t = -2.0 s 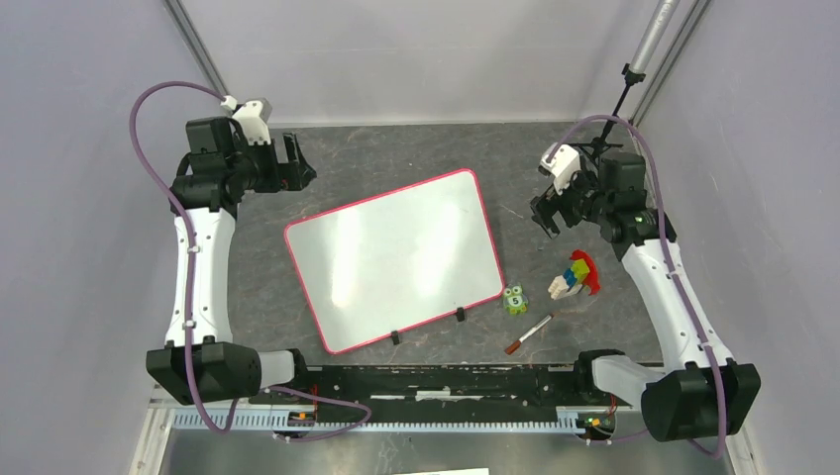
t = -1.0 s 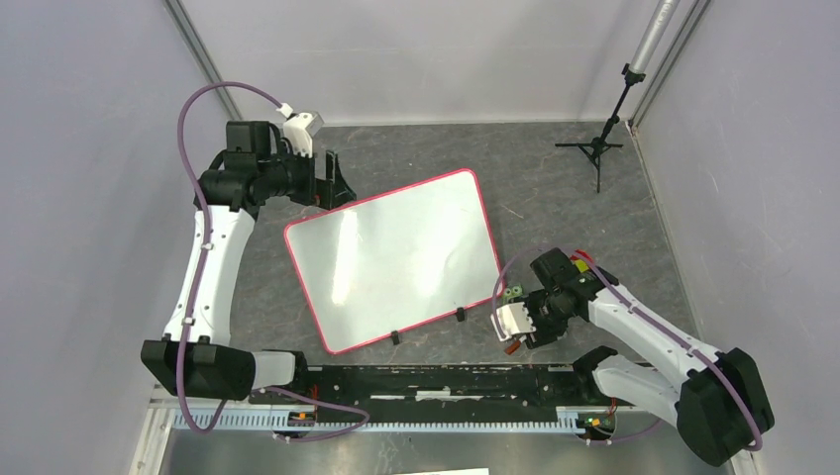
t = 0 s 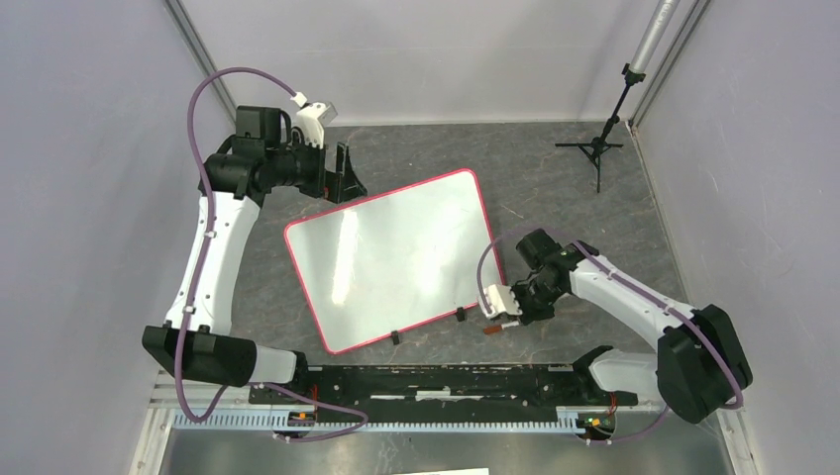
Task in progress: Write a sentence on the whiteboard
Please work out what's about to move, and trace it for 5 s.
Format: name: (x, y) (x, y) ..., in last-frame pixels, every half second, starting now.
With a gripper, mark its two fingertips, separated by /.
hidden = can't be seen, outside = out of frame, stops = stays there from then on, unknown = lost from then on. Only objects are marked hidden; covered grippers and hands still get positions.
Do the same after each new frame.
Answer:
white marker pen: (517, 323) (488, 293) (488, 296) (488, 297) (470, 281) (422, 238) (401, 213) (421, 226) (432, 229) (440, 231) (448, 236)
red marker cap: (492, 329) (465, 291) hidden hidden hidden hidden (370, 227) (389, 241) (399, 241) (408, 240) (416, 244)
robot's left gripper: (338, 182)/(366, 191) (369, 193)/(385, 227) (423, 251)/(407, 288) (447, 283)/(436, 297) (437, 296)/(437, 297) (392, 225)/(393, 226) (375, 237)/(375, 238) (394, 248)/(394, 249) (409, 245)/(409, 246) (418, 244)/(419, 245) (420, 251)/(420, 251)
robot's right gripper: (521, 321)/(521, 321) (481, 288)/(481, 288) (471, 304)/(471, 304) (465, 311)/(465, 311) (470, 289)/(466, 269) (484, 210)/(491, 192) (484, 220)/(486, 205) (471, 229)/(457, 209) (449, 232)/(442, 219) (441, 234)/(439, 225) (442, 236)/(440, 228)

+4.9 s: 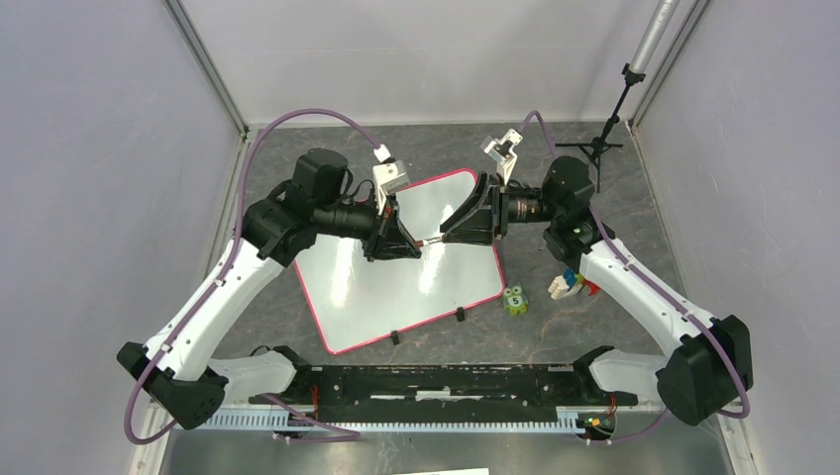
white marker pen: (448, 236) (450, 237) (451, 241) (470, 218) (489, 194) (494, 200) (485, 210) (479, 214) (482, 218) (475, 218) (430, 213)
red marker cap: (416, 244) (419, 243) (419, 247) hidden hidden hidden hidden (277, 258) stops
robot's left gripper: (420, 251)/(421, 252) (423, 248)/(423, 249) (423, 252)/(423, 253) (423, 248)/(423, 249) (369, 204)/(370, 205) (269, 203)/(270, 203) (272, 251)/(273, 251) (274, 259)/(279, 259) (274, 260)/(283, 260) (250, 204)/(275, 205) (284, 200)/(302, 201)
robot's right gripper: (442, 236)/(440, 227) (439, 237)/(438, 231) (437, 243)/(436, 239) (444, 236)/(444, 235) (493, 189)/(493, 188) (498, 197)/(498, 196) (478, 210)/(478, 209) (476, 212)/(477, 210) (479, 217)/(479, 215) (474, 218)/(474, 216) (429, 209)/(430, 207)

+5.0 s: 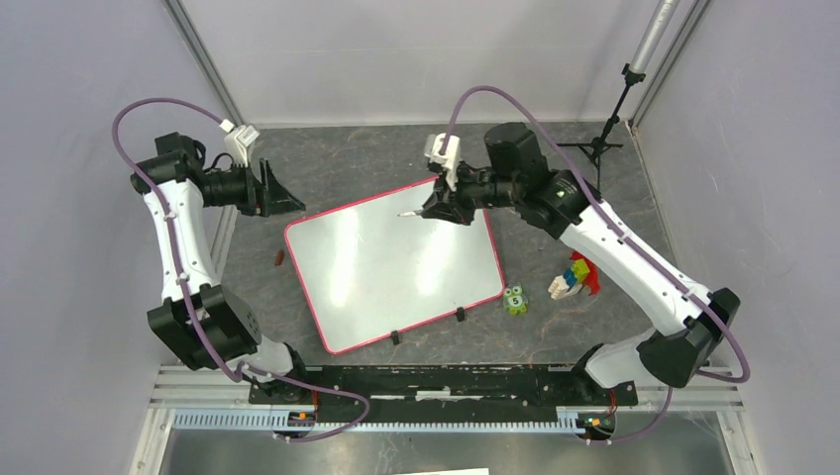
white marker pen: (425, 213) (385, 229) (366, 233) (371, 237) (371, 237) (372, 240) (375, 243) (365, 237) stops
red-framed whiteboard: (396, 260) (396, 260) (396, 260) (396, 260) (401, 260) (413, 260) (427, 261) stops
robot's left gripper: (288, 203)/(304, 205) (306, 230)/(316, 232) (307, 232)/(317, 235) (285, 224)/(300, 224) (297, 231)/(300, 231) (307, 234)/(309, 234) (326, 238)/(327, 239) stops
robot's right gripper: (422, 211)/(422, 208) (381, 227)/(381, 225) (362, 230)/(363, 228) (365, 236)/(365, 234) (366, 235)/(366, 233) (366, 236)/(366, 234) (370, 242)/(370, 240) (363, 237)/(363, 235) (358, 234)/(358, 232) stops

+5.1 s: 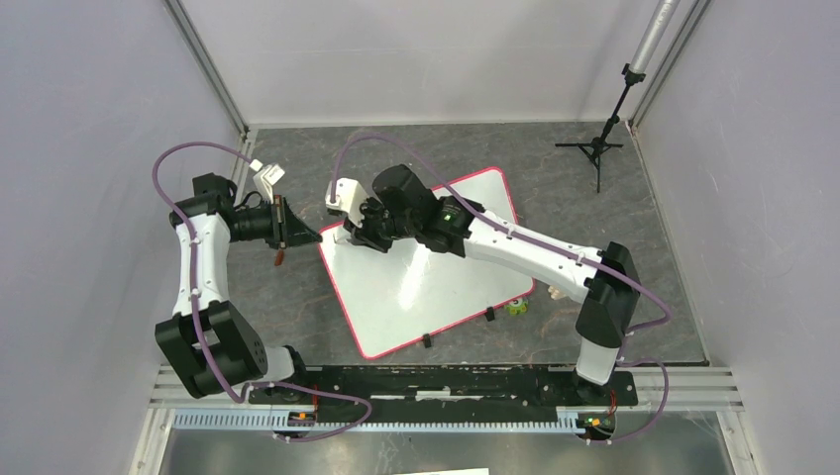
white marker pen: (360, 237) (371, 266) (370, 247) (370, 234) (369, 241) (368, 249) (370, 258) (378, 260) (377, 254) (373, 251) (373, 247)
robot's right gripper: (354, 237)/(355, 235) (363, 263)/(364, 261) (360, 248)/(360, 246) (364, 232)/(364, 230) (360, 242)/(360, 240) (359, 249)/(359, 247) (365, 255)/(365, 253) (373, 259)/(373, 257) (368, 251)/(368, 249) (362, 246)/(363, 244) (365, 245)/(365, 243)

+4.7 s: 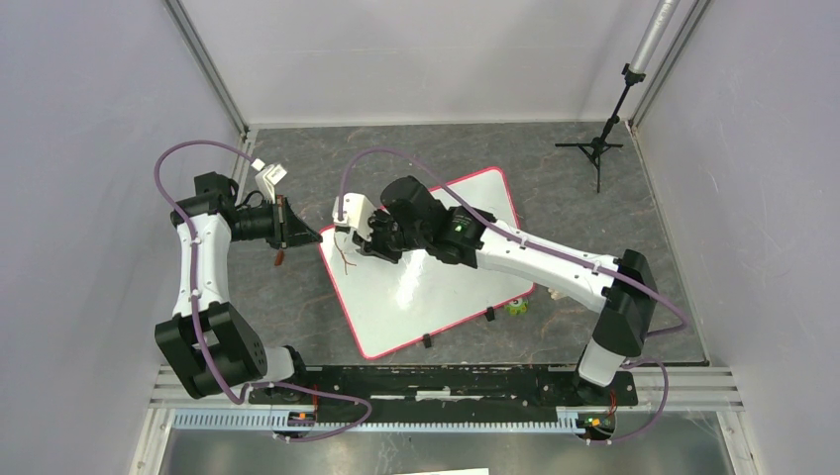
white marker pen: (371, 251) (375, 245) (376, 245) (382, 256) (379, 251) (374, 242) (375, 240) (382, 244) (388, 252) (391, 258) (392, 244)
robot's right gripper: (362, 248)/(363, 246) (370, 241)/(370, 239) (373, 242)/(374, 240) (376, 254)/(376, 252) (376, 247)/(376, 245) (368, 234)/(369, 232) (368, 238)/(368, 236) (378, 241)/(378, 239) (379, 245)/(380, 243) (384, 258)/(385, 256) (385, 235)/(385, 233)

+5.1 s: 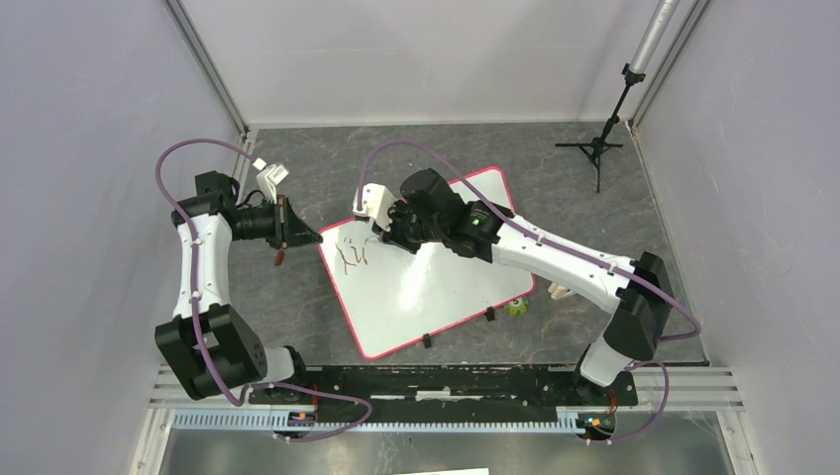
white marker pen: (392, 239) (395, 250) (400, 250) (402, 244) (401, 240) (402, 237) (404, 234) (405, 224) (402, 234) (404, 249) (408, 251)
robot's right gripper: (385, 235)/(385, 233) (388, 247)/(388, 245) (391, 249)/(392, 247) (396, 241)/(396, 239) (392, 233)/(393, 231) (390, 245)/(391, 243) (393, 253)/(394, 251) (398, 215)/(398, 213) (395, 225)/(396, 223) (399, 248)/(399, 246) (402, 248)/(402, 246)

